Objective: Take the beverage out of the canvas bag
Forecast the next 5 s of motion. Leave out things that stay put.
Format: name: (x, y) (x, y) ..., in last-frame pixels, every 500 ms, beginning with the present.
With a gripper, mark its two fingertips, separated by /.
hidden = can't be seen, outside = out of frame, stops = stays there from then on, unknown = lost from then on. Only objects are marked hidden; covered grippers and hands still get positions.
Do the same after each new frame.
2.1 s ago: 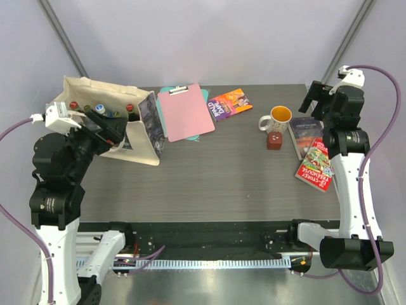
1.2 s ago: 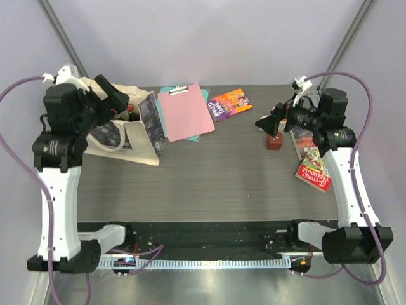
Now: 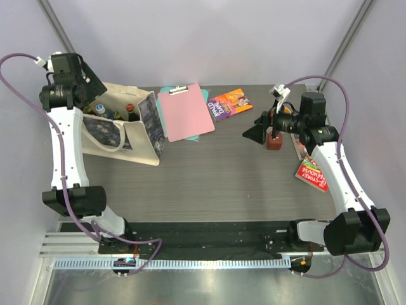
cola bottle with red cap: hidden hidden hidden (91, 124) (91, 124) (91, 124) (91, 124) (90, 120) (89, 116) (87, 113) (86, 112)
robot's left gripper: (77, 107)/(99, 91) (79, 110)/(98, 95) (71, 118)/(87, 102) (68, 115)/(82, 102) (66, 111)/(79, 101) (71, 109)/(76, 105) (74, 108)/(79, 105) (73, 104)/(79, 101) (69, 97)/(75, 93) (63, 89)/(70, 85) (63, 84)/(70, 79)
robot's right gripper: (244, 133)/(255, 122) (243, 135)/(254, 124) (242, 135)/(253, 125) (242, 135)/(253, 125) (242, 135)/(253, 125) (242, 136)/(253, 125) (242, 136)/(253, 126) (242, 136)/(253, 126) (242, 137)/(252, 127) (240, 137)/(250, 127) (235, 136)/(245, 125)

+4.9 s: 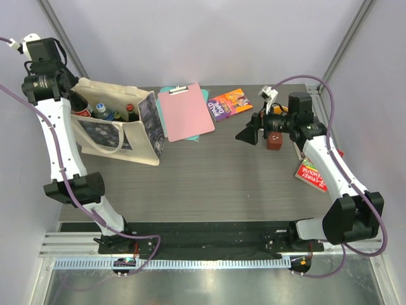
cola bottle with red cap: (86, 112) (86, 112) (86, 111) (87, 110) (90, 108) (97, 106) (102, 105) (105, 104) (107, 105) (109, 104) (111, 104)
robot's left gripper: (63, 85)/(69, 80) (68, 82)/(74, 77) (66, 81)/(72, 76) (63, 79)/(70, 74) (65, 78)/(72, 73) (70, 74)/(76, 69) (75, 73)/(81, 68) (78, 73)/(83, 67) (78, 72)/(84, 66) (83, 70)/(88, 64) (88, 67)/(92, 61)
robot's right gripper: (236, 137)/(246, 126) (232, 136)/(241, 124) (230, 137)/(239, 125) (226, 136)/(235, 124) (217, 136)/(225, 122) (203, 126)/(209, 113) (190, 119)/(195, 106) (171, 114)/(176, 101) (163, 110)/(167, 98) (139, 105)/(144, 93) (123, 104)/(132, 89)

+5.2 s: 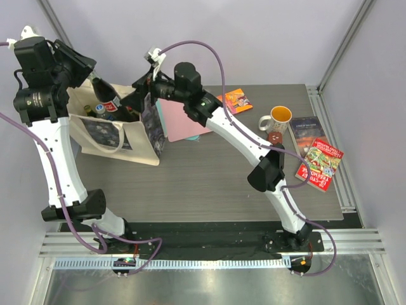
cola bottle with red cap: (112, 104) (113, 103) (115, 103) (116, 100) (118, 98) (122, 93) (126, 86) (133, 71) (165, 68) (216, 105) (233, 126)
robot's left gripper: (89, 66)/(93, 60) (91, 68)/(95, 62) (94, 68)/(99, 62) (93, 71)/(99, 63) (87, 75)/(102, 58) (60, 76)/(81, 57) (62, 91)/(83, 72) (67, 101)/(88, 82) (74, 111)/(94, 93) (79, 121)/(98, 103) (83, 124)/(101, 105)
robot's right gripper: (120, 103)/(131, 87) (106, 115)/(120, 98) (101, 107)/(111, 93) (100, 107)/(111, 93) (105, 103)/(114, 90) (112, 95)/(122, 85) (112, 87)/(121, 77) (115, 74)/(124, 63) (150, 55)/(160, 44) (206, 110)/(216, 100) (225, 127)/(235, 120)

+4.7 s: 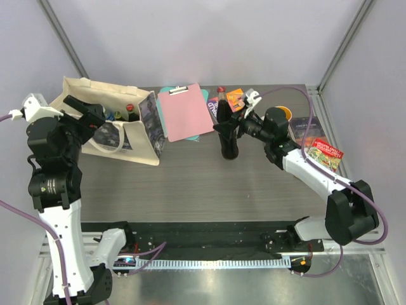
cola bottle with red cap: (226, 126) (237, 126) stops
robot's left gripper: (81, 123)/(99, 105) (83, 124)/(100, 105) (85, 124)/(102, 105) (85, 124)/(102, 105) (85, 124)/(102, 105) (85, 121)/(102, 101) (85, 113)/(102, 93) (86, 111)/(102, 92) (87, 138)/(102, 119) (86, 124)/(100, 105) (93, 108)/(104, 89)
robot's right gripper: (215, 124)/(225, 115) (226, 124)/(237, 116) (222, 121)/(233, 113) (224, 121)/(234, 113) (224, 120)/(238, 109) (230, 119)/(248, 105) (236, 132)/(252, 114) (237, 151)/(251, 134) (235, 157)/(246, 138) (233, 159)/(242, 140) (232, 159)/(241, 141)

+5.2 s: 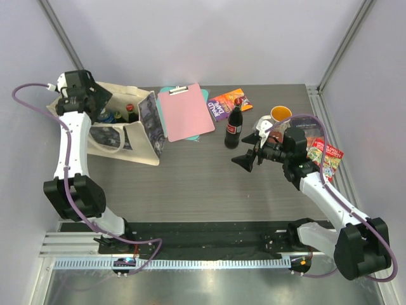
water bottle with blue label: (112, 123) (112, 123) (112, 123) (111, 123) (107, 117) (102, 111) (105, 101) (114, 93) (132, 94) (159, 107) (180, 158)
robot's left gripper: (96, 115)/(107, 98) (96, 119)/(107, 103) (96, 115)/(105, 104) (98, 112)/(102, 108) (93, 106)/(98, 102) (87, 98)/(91, 94) (80, 86)/(85, 81) (84, 79)/(88, 74) (95, 77)/(99, 72) (128, 82)/(132, 78) (176, 90)/(176, 90)
robot's right gripper: (232, 158)/(241, 140) (232, 158)/(242, 140) (233, 157)/(243, 139) (233, 157)/(243, 139) (233, 157)/(243, 139) (230, 152)/(239, 132) (213, 145)/(219, 124) (185, 132)/(189, 109) (146, 119)/(155, 92) (153, 120)/(164, 93) (176, 137)/(186, 121)

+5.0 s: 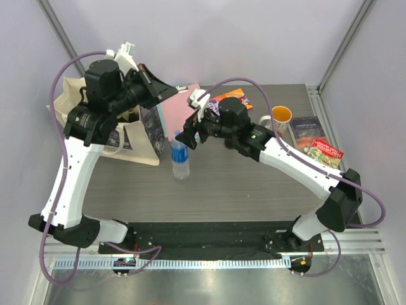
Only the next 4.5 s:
water bottle with blue label: (180, 158) (180, 167) (181, 172) (183, 173) (178, 172) (178, 172) (180, 172) (182, 165) (185, 151) (183, 149)
robot's left gripper: (176, 90)/(177, 90) (177, 117)/(180, 116) (150, 152)/(168, 148) (130, 172)/(149, 166) (126, 174)/(146, 167) (136, 178)/(154, 171) (136, 179)/(153, 172) (134, 179)/(152, 171) (134, 179)/(152, 171) (130, 179)/(148, 171)
robot's right gripper: (176, 137)/(186, 121) (189, 148)/(192, 142) (185, 163)/(197, 154) (177, 160)/(197, 159) (179, 158)/(197, 158) (176, 161)/(194, 161) (179, 161)/(189, 161) (181, 148)/(191, 144) (184, 139)/(194, 133) (176, 140)/(180, 136)

